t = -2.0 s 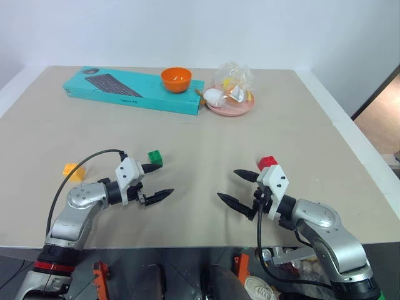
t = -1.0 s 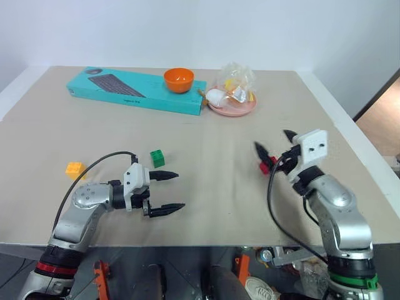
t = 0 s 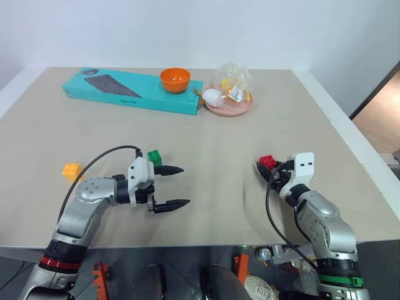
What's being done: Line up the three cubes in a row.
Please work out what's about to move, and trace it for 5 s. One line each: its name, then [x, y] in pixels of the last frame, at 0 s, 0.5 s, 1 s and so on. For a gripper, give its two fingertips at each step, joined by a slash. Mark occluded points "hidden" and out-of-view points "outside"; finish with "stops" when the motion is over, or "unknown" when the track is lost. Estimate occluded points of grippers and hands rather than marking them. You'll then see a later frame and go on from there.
red cube: [267, 164] [237, 151] [214, 171] [209, 179] stops
left gripper: [184, 170]/[191, 201] [178, 173]/[186, 202] [167, 171]/[178, 198] [166, 170]/[177, 198] [156, 159]/[173, 180] [139, 143]/[164, 152] [141, 148]/[165, 155] [144, 153]/[166, 157] [145, 153]/[162, 156] [143, 152]/[160, 156] [147, 153]/[163, 160]
right gripper: [274, 161]/[257, 163] [241, 145]/[230, 154] [215, 162]/[209, 176] [210, 170]/[205, 185] [210, 163]/[206, 185] [213, 149]/[206, 177] [217, 149]/[210, 176] [221, 148]/[214, 175] stops

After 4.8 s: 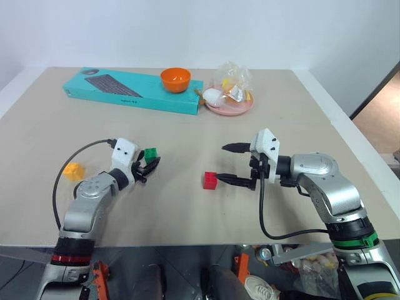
green cube: [151, 156] [157, 163] [164, 169] [171, 175] [175, 177] stops
yellow cube: [74, 172] [74, 172] [74, 172] [74, 172] [74, 172] [74, 172] hidden [74, 172] [77, 172] [81, 172] [100, 169]
left gripper: [144, 151]/[161, 157] [151, 157]/[168, 164] [158, 163]/[175, 171] [164, 168]/[181, 177] [168, 169]/[187, 181] [164, 162]/[184, 179] [123, 147]/[145, 158] [82, 146]/[110, 150] [72, 154]/[100, 156] [75, 161]/[100, 164] [92, 164]/[113, 166]
right gripper: [221, 148]/[214, 176] [222, 149]/[215, 177] [224, 150]/[216, 178] [224, 150]/[216, 179] [225, 150]/[216, 178] [226, 151]/[217, 178] [220, 149]/[213, 176] [212, 149]/[207, 178] [212, 151]/[206, 181] [215, 152]/[209, 182] [217, 153]/[212, 182]

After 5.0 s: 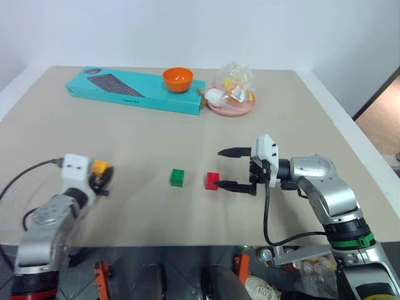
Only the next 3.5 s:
yellow cube: [100, 169] [139, 171] stops
left gripper: [92, 164]/[113, 166] [132, 166]/[151, 168] [133, 165]/[153, 169] [133, 165]/[154, 170] [132, 157]/[154, 166] [142, 139]/[160, 154] [151, 124]/[166, 142] [133, 124]/[151, 140]
right gripper: [217, 153]/[212, 182] [223, 157]/[217, 186] [224, 157]/[219, 185] [226, 156]/[220, 185] [228, 149]/[220, 177] [232, 137]/[221, 161] [242, 134]/[227, 155] [254, 139]/[238, 157]

